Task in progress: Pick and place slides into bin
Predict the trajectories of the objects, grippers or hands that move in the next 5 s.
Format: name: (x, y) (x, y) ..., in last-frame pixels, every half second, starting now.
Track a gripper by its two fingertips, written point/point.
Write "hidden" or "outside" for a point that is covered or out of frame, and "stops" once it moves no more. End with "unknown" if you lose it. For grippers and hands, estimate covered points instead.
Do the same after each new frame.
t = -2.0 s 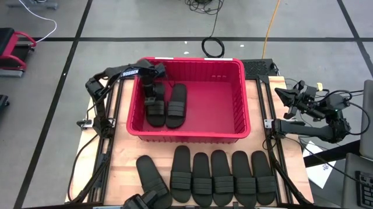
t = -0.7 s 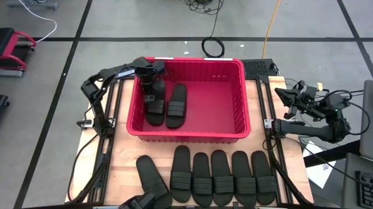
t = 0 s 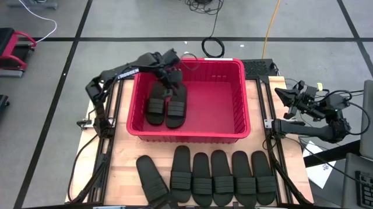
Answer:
robot's left gripper: (179, 88)/(177, 95) (176, 102)/(175, 107) (175, 106)/(174, 108) (172, 106)/(172, 106) (169, 104)/(169, 104) (170, 103)/(169, 106) (170, 101)/(168, 108) (179, 89)/(177, 98) (176, 88)/(176, 89) (169, 123)/(169, 123) (146, 132)/(146, 132)

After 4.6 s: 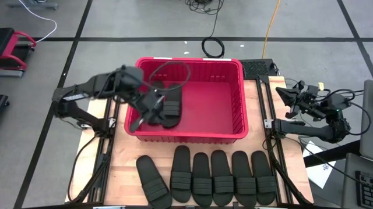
robot's left gripper: (168, 126)/(168, 126) (142, 133)/(142, 133) (146, 137)/(146, 137) (155, 147)/(155, 147) (150, 132)/(150, 132) (149, 122)/(149, 122) (141, 120)/(141, 120) (131, 160)/(131, 160) (138, 183)/(138, 184) (151, 180)/(151, 189) (150, 181)/(151, 193)
robot's right gripper: (276, 88)/(276, 88) (276, 88)/(276, 88) (276, 89)/(276, 89) (274, 91)/(274, 91) (268, 93)/(268, 93) (238, 120)/(236, 118) (205, 145)/(202, 138) (196, 139)/(196, 133) (226, 119)/(226, 119) (239, 116)/(239, 116) (239, 118)/(239, 118)

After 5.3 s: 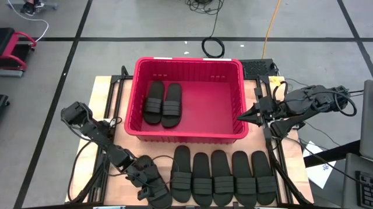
black slide sandal: (153, 182) (152, 185) (142, 177) (121, 126) (101, 74) (152, 76) (193, 84) (202, 93) (198, 93) (189, 79) (187, 83)
robot's left gripper: (154, 187)/(154, 198) (153, 200)/(153, 201) (142, 195)/(142, 195) (140, 113)/(140, 113) (106, 76)/(106, 76) (152, 92)/(152, 92) (185, 90)/(185, 90) (197, 97)/(197, 97) (201, 100)/(201, 100) (194, 76)/(194, 76) (183, 100)/(183, 100)
robot's right gripper: (238, 118)/(238, 118) (238, 118)/(238, 118) (245, 115)/(245, 115) (250, 113)/(250, 113) (248, 90)/(248, 90) (243, 77)/(243, 77) (241, 80)/(241, 80) (243, 85)/(243, 85) (243, 85)/(243, 85) (243, 85)/(243, 85) (238, 81)/(238, 81)

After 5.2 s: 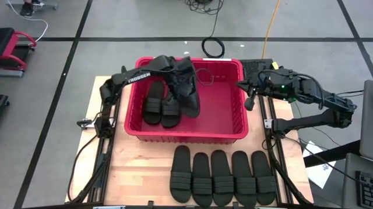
black slide sandal: (188, 90) (193, 102) stops
robot's left gripper: (184, 104)/(184, 104) (188, 111)/(188, 111) (189, 111)/(189, 111) (192, 109)/(192, 109) (193, 107)/(191, 110) (194, 103)/(190, 109) (191, 88)/(189, 96) (163, 76)/(163, 77) (156, 105)/(156, 105) (141, 109)/(141, 110) (140, 106)/(140, 107)
robot's right gripper: (236, 83)/(236, 83) (239, 83)/(239, 83) (240, 82)/(240, 82) (240, 82)/(240, 82) (240, 82)/(240, 82) (240, 83)/(240, 83) (239, 85)/(239, 85) (232, 97)/(232, 97) (219, 113)/(219, 113) (199, 138)/(199, 138) (193, 167)/(192, 163)

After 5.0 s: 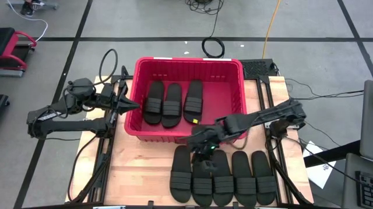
black slide sandal: (181, 174) (181, 174) (181, 174) (181, 174) (180, 175) (186, 169) (196, 151) (212, 114) (222, 99) (219, 100) (215, 102)
robot's left gripper: (140, 106)/(140, 107) (141, 107)/(141, 107) (141, 108)/(141, 108) (141, 107)/(141, 108) (141, 107)/(141, 108) (141, 108)/(141, 109) (141, 108)/(141, 109) (148, 92)/(148, 94) (160, 90)/(160, 91) (158, 86)/(158, 87) (156, 83)/(156, 84)
robot's right gripper: (193, 167)/(192, 163) (184, 179)/(182, 171) (178, 176)/(178, 168) (180, 183)/(181, 176) (180, 181)/(180, 180) (182, 176)/(182, 176) (201, 149)/(201, 149) (218, 109)/(218, 109) (223, 102)/(223, 102) (216, 100)/(216, 100) (213, 107)/(213, 107)

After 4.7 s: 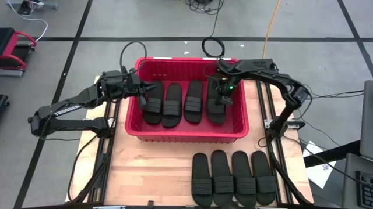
black slide sandal: (216, 100) (214, 104) (213, 107) (212, 108) stops
robot's left gripper: (156, 84)/(157, 85) (156, 84)/(156, 85) (155, 84)/(156, 85) (155, 85)/(155, 86) (155, 85)/(155, 86) (155, 85)/(155, 86) (154, 84)/(154, 85) (152, 79)/(152, 80) stops
robot's right gripper: (215, 104)/(215, 104) (213, 109)/(213, 109) (212, 111)/(212, 111) (213, 110)/(213, 110) (211, 111)/(211, 111) (205, 108)/(206, 108) (205, 108)/(206, 105) (206, 85)/(207, 81) (220, 77)/(220, 77) (226, 68)/(226, 68) (226, 64)/(226, 64)

